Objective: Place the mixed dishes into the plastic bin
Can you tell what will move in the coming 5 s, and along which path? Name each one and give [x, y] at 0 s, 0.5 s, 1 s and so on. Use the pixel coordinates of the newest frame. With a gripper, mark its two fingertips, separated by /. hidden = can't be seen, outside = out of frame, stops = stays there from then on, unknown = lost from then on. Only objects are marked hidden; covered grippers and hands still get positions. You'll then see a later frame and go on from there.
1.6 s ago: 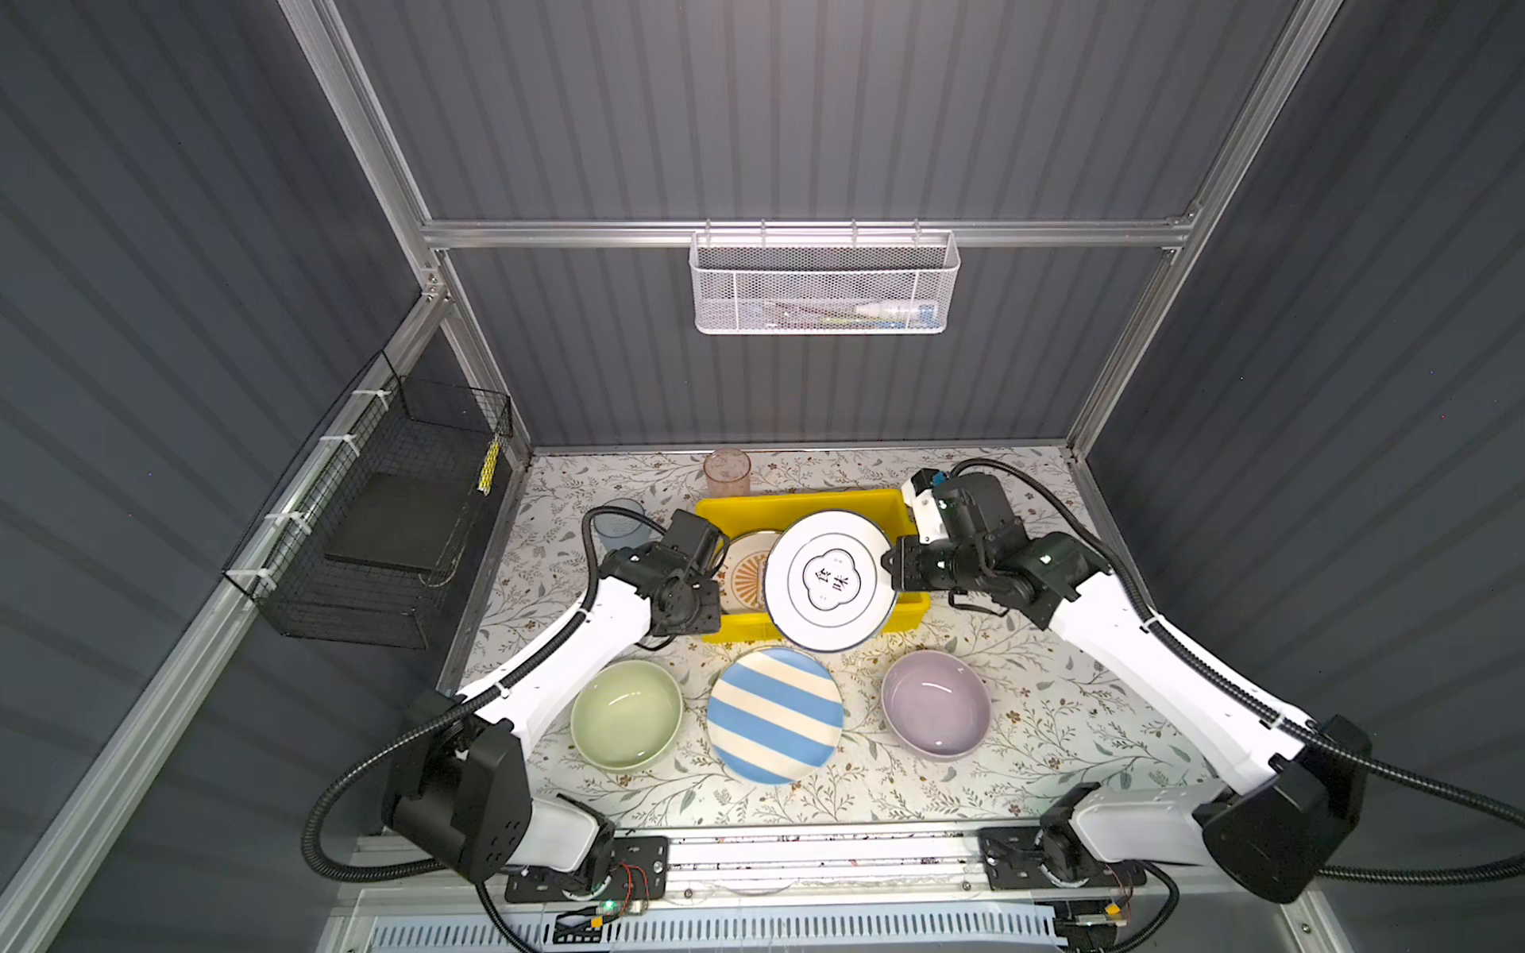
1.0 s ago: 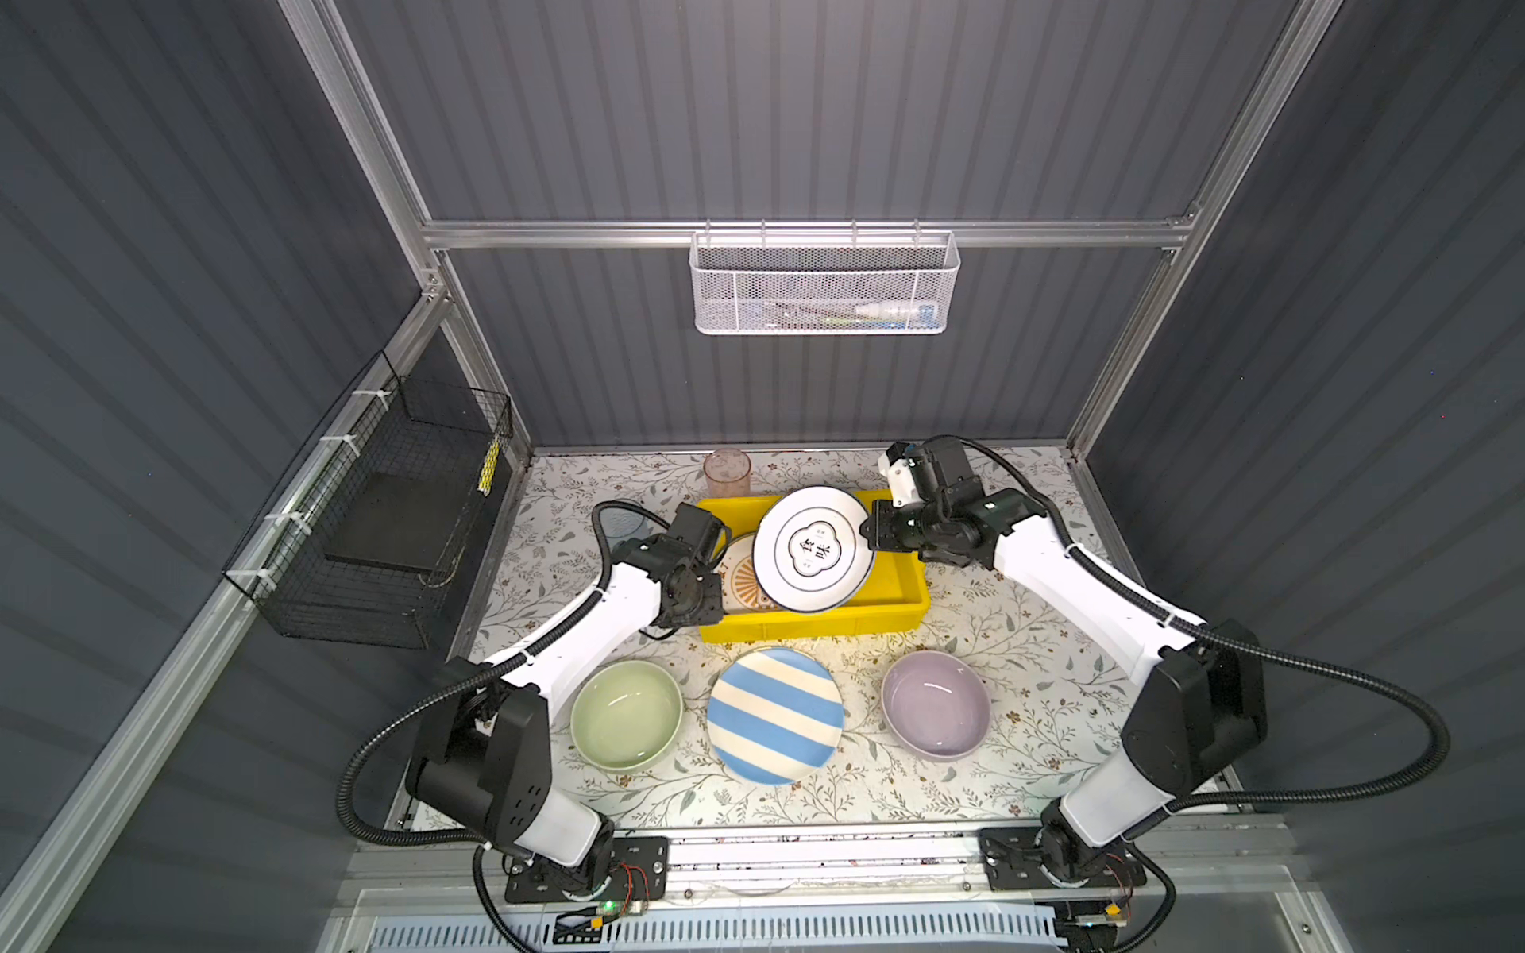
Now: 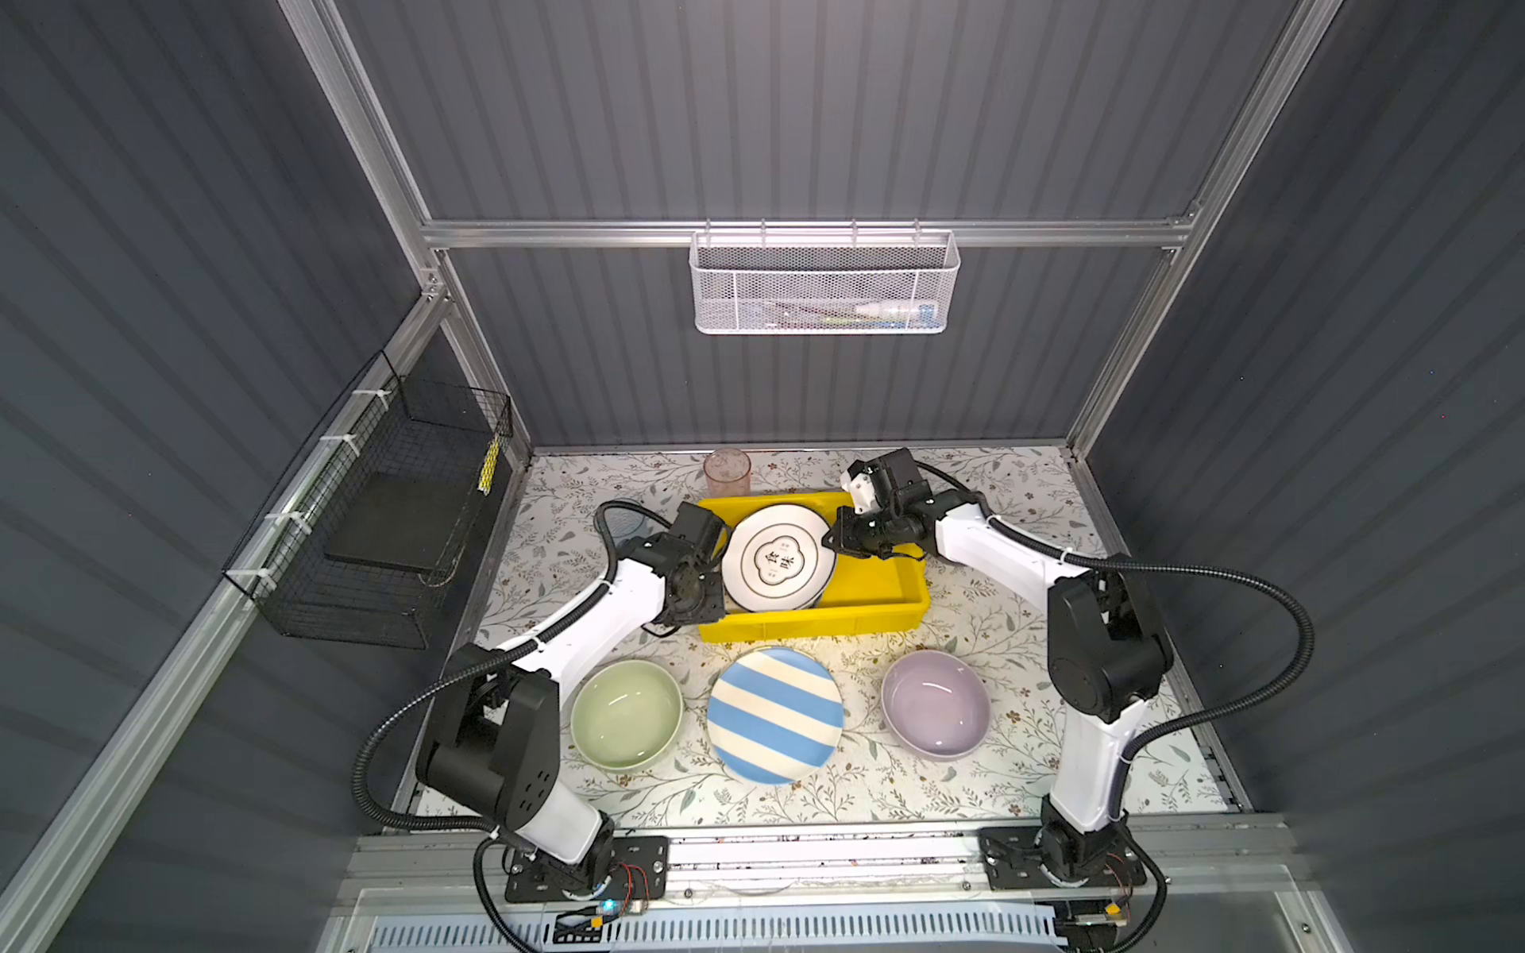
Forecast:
robot's left gripper: [691, 612]/[711, 610] [692, 611]/[711, 610] [694, 612]/[713, 610] [695, 611]/[714, 609] [696, 609]/[715, 607] [696, 606]/[718, 603] [698, 609]/[722, 608] [723, 674]/[744, 678] [706, 702]/[725, 704] stops
robot's right gripper: [821, 543]/[824, 544] [811, 553]/[815, 554] [804, 553]/[820, 557] [801, 557]/[824, 558] [794, 569]/[823, 567] [798, 560]/[829, 557] [832, 562]/[864, 559] [846, 633]/[877, 629] [834, 671]/[864, 666] [829, 682]/[855, 678] [822, 692]/[847, 688]

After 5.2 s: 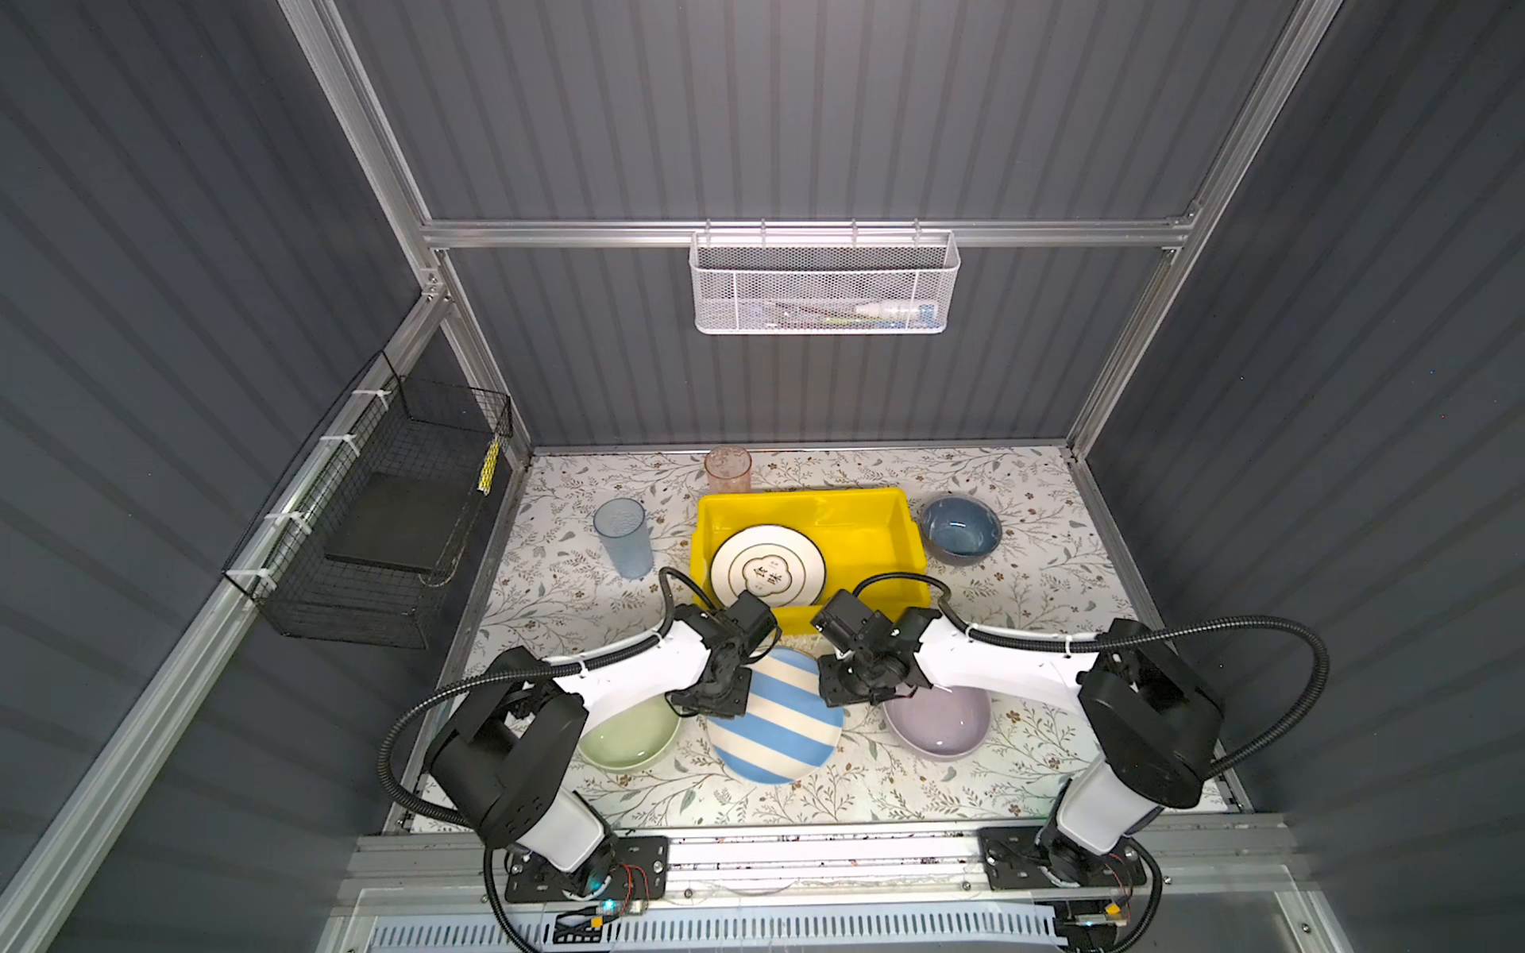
blue and white striped plate: [777, 715] [777, 715] [774, 712] [770, 708] [767, 708] [765, 708] [769, 705] [778, 700] [785, 695] [790, 677] [799, 618]
robot's left gripper: [705, 704]/[722, 707] [707, 703]/[724, 706] [708, 702]/[724, 705] [707, 702]/[724, 705] [705, 701]/[721, 703] [704, 700]/[721, 703] [715, 687]/[735, 690] [718, 662]/[742, 664] [688, 644]/[714, 642] [674, 642]/[704, 639] [660, 633]/[688, 628]
robot's right gripper: [821, 693]/[844, 689] [816, 692]/[837, 690] [819, 687]/[835, 686] [818, 675]/[828, 676] [814, 673]/[820, 674] [816, 675]/[817, 675] [822, 673]/[823, 673] [836, 666]/[837, 666] [840, 665]/[841, 666] [847, 644]/[848, 644] [860, 596]/[861, 596]

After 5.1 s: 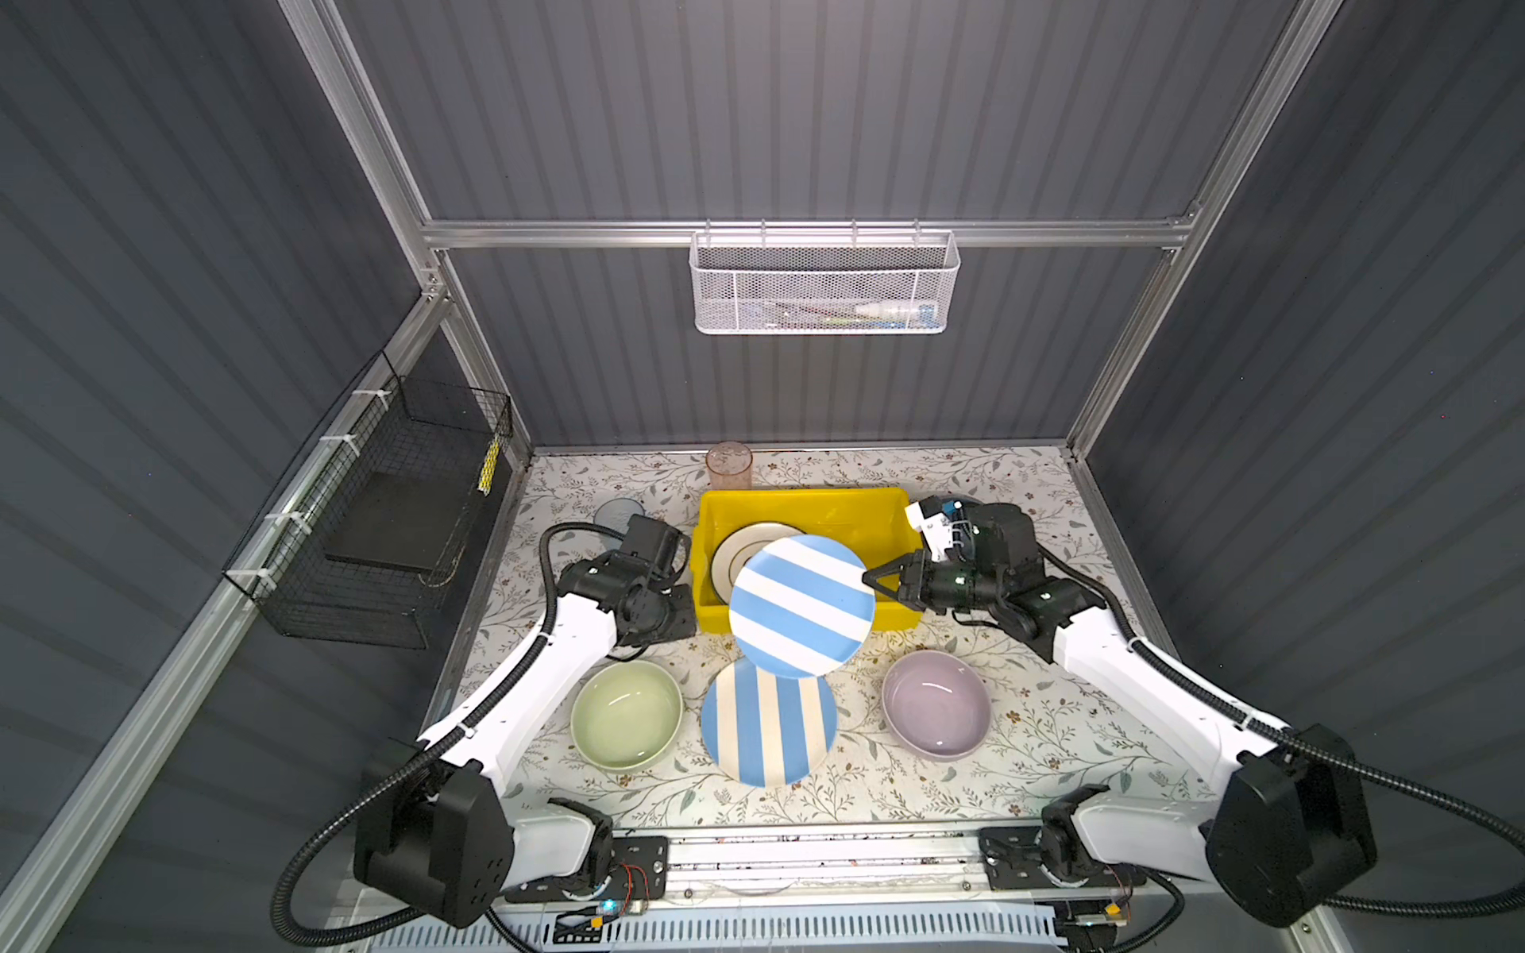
blue and white striped plate: [801, 605] [805, 554] [798, 543] [785, 554] [772, 561] stops
robot's left gripper: [663, 627]/[690, 622] [675, 602]/[698, 597] [685, 599]/[703, 596] [692, 594]/[706, 591] [694, 594]/[704, 592] [694, 594]/[704, 592] [694, 594]/[705, 592] [695, 594]/[705, 592] [695, 594]/[705, 592] [695, 594]/[705, 592] [678, 592]/[708, 588]
robot's right gripper: [864, 579]/[864, 580] [867, 532]/[868, 532] [851, 528]/[852, 528] [837, 537]/[838, 538] [820, 538]/[822, 540] [819, 554]/[829, 559] [815, 556]/[832, 560] [805, 565]/[827, 567] [797, 567]/[824, 568] [795, 570]/[824, 570] [809, 540]/[841, 539]

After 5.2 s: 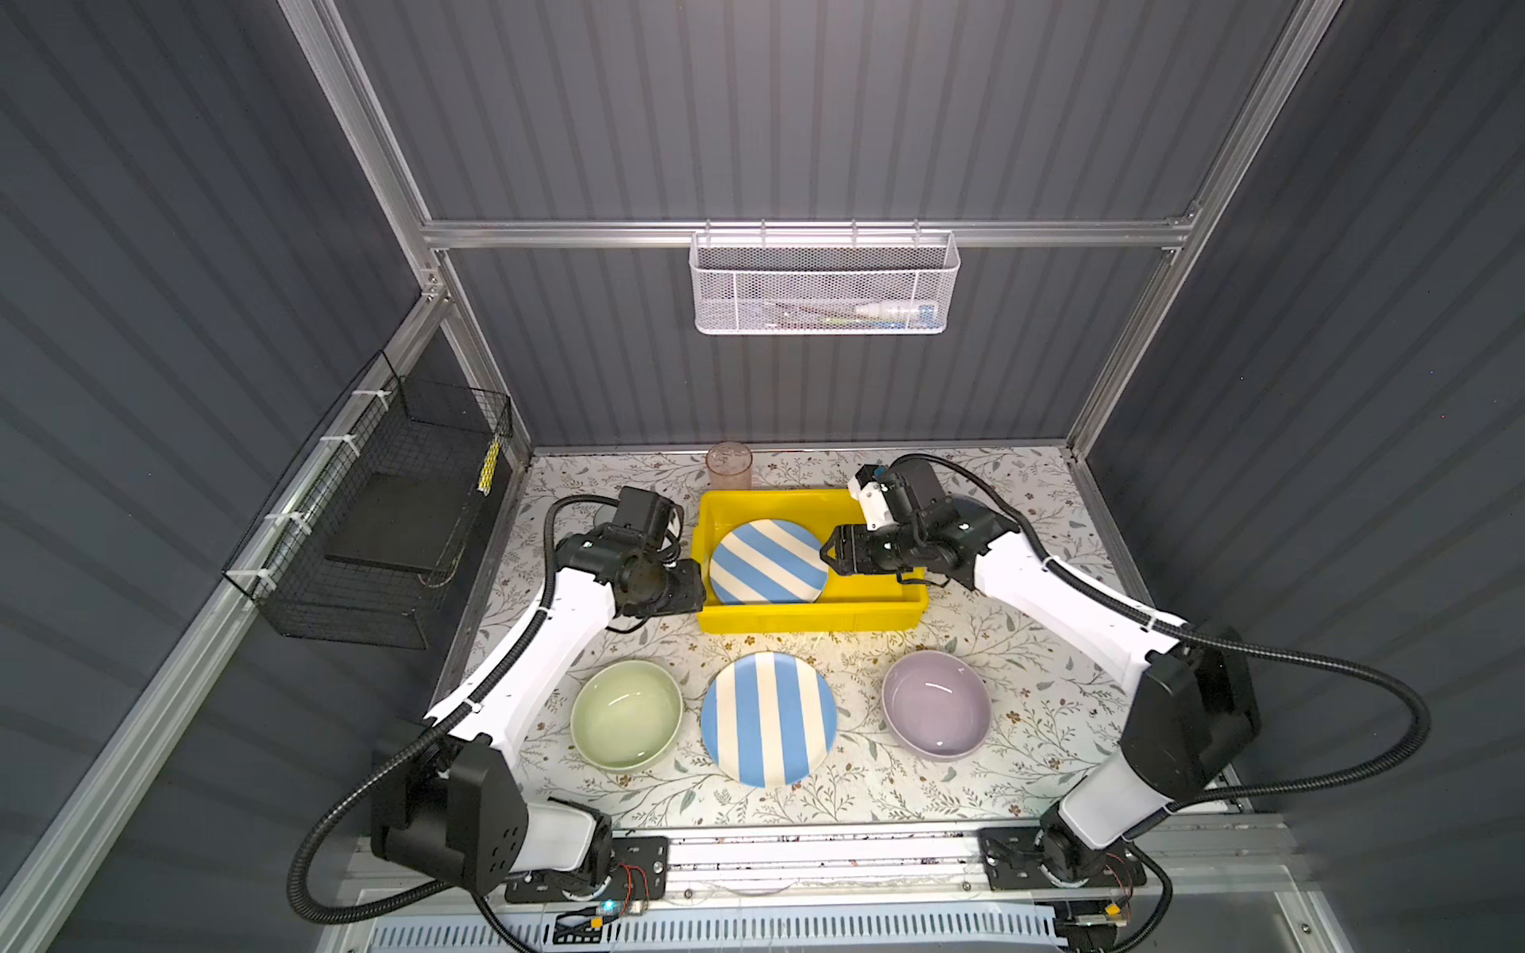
robot's left gripper: [675, 600]/[705, 596] [699, 652]/[726, 653] [711, 676]/[724, 677] [716, 684]/[723, 685] [720, 672]/[726, 673] [716, 669]/[721, 670] [717, 701]/[725, 703] [707, 710]/[714, 711] [709, 710]/[715, 712] [709, 703]/[715, 705] [704, 687]/[711, 689]
robot's right gripper: [821, 555]/[853, 554] [845, 638]/[875, 638] [825, 709]/[857, 708] [813, 727]/[846, 728] [810, 729]/[842, 731] [810, 729]/[842, 730] [810, 730]/[842, 731] [809, 730]/[841, 731] [805, 733]/[838, 733] stops

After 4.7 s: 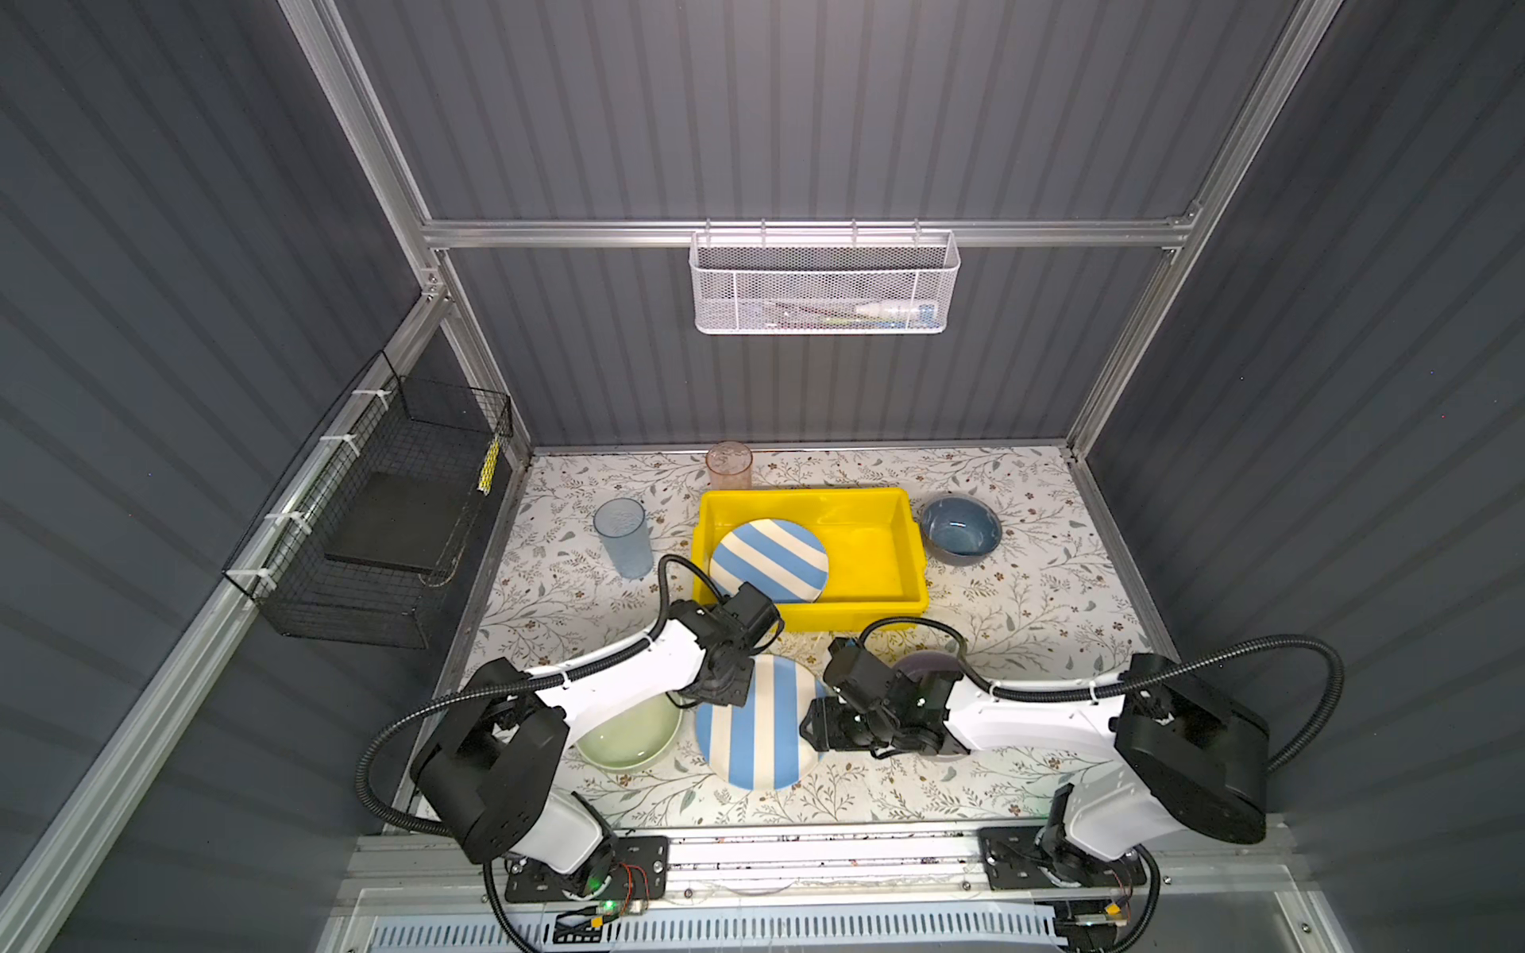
blue and white striped plate: [762, 722] [762, 719] [761, 716] [759, 715] [756, 709] [771, 705] [798, 687] [812, 651] [810, 583] [802, 539] [786, 540]
robot's left gripper: [712, 688]/[719, 690] [703, 689]/[709, 692] [702, 696]/[707, 697] [702, 698]/[706, 699] [703, 695]/[709, 697] [721, 659]/[738, 663] [685, 628]/[720, 630] [656, 610]/[694, 607] [671, 604]/[700, 601] [688, 596]/[707, 595] [695, 596]/[702, 596]
robot's right gripper: [801, 731]/[830, 731] [799, 730]/[828, 730] [799, 730]/[828, 730] [799, 719]/[817, 720] [804, 702]/[805, 703] [822, 704]/[823, 705] [861, 697]/[862, 697] [871, 641]/[872, 641] [864, 562]/[864, 563] [848, 534]/[848, 534] [832, 539]/[833, 539]

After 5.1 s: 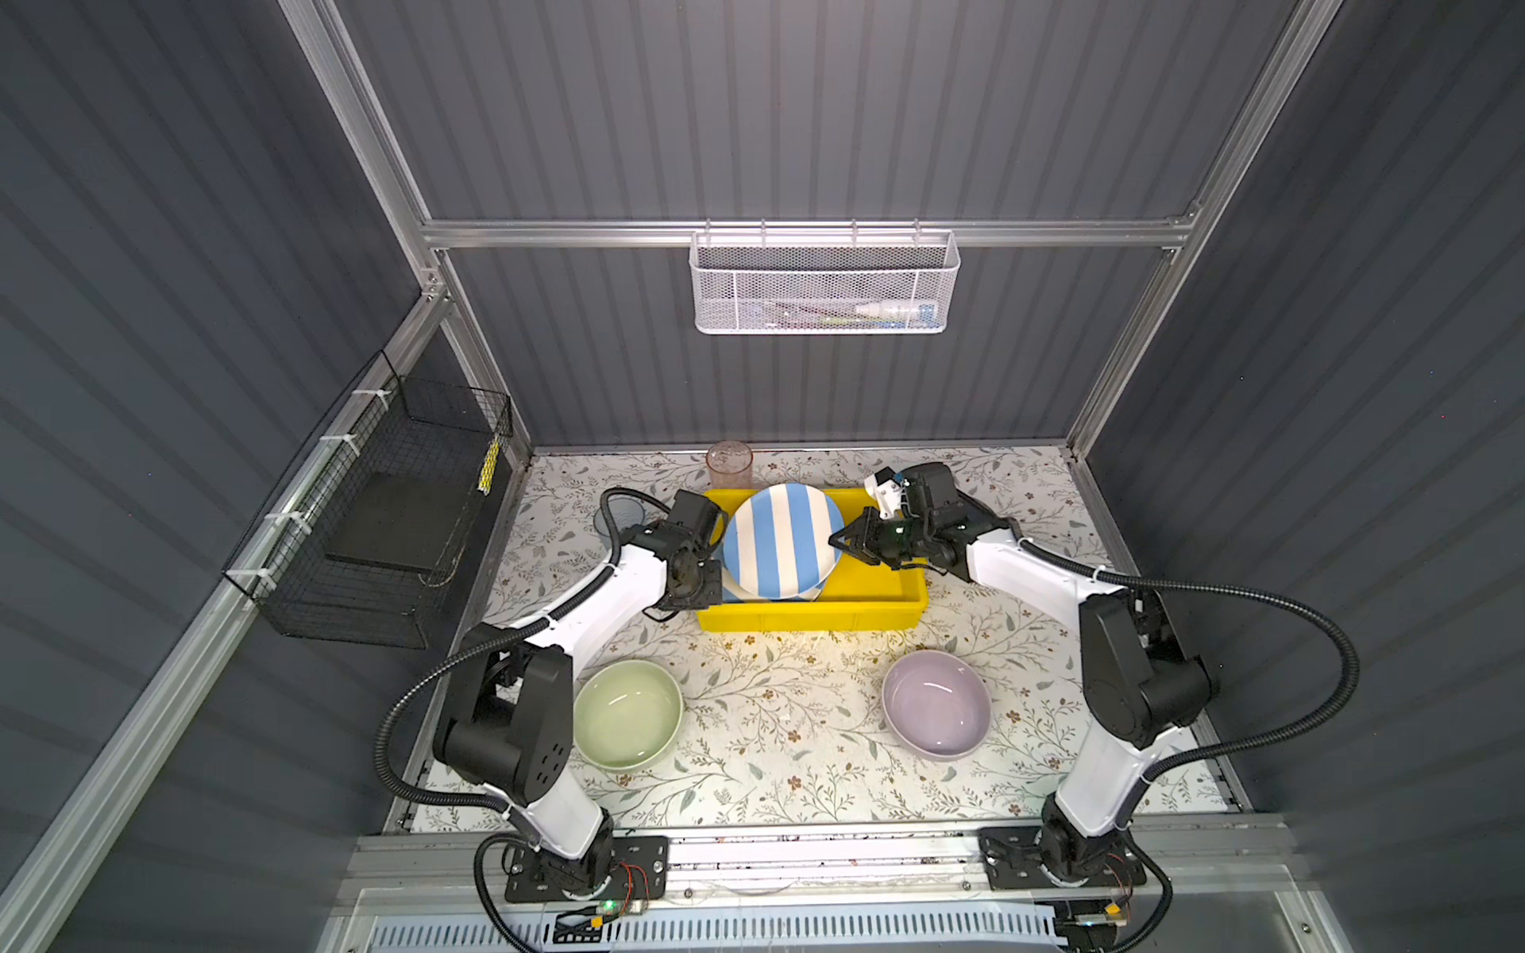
blue and white striped plate: [782, 541] [777, 549] [773, 558] [770, 566] stops
purple bowl: [937, 705] [937, 705] [937, 705] [937, 705] [937, 705] [937, 705] [937, 705] [937, 705] [931, 694] [924, 679] [895, 695]
robot's left gripper: [695, 597]/[702, 596] [697, 598]/[703, 597] [697, 601]/[703, 600] [697, 602]/[704, 601] [698, 603]/[704, 603] [698, 605]/[705, 604] [687, 607]/[711, 605] [657, 597]/[706, 592] [639, 614]/[693, 609] stops
robot's right gripper: [829, 542]/[830, 543] [809, 556]/[810, 556] [799, 565]/[807, 570] [795, 574]/[814, 577] [804, 579]/[828, 581] [816, 568]/[844, 569] [880, 598]/[916, 595] [965, 662]/[999, 669] [963, 688]/[985, 695] [964, 695]/[969, 696] [938, 705]/[943, 705]

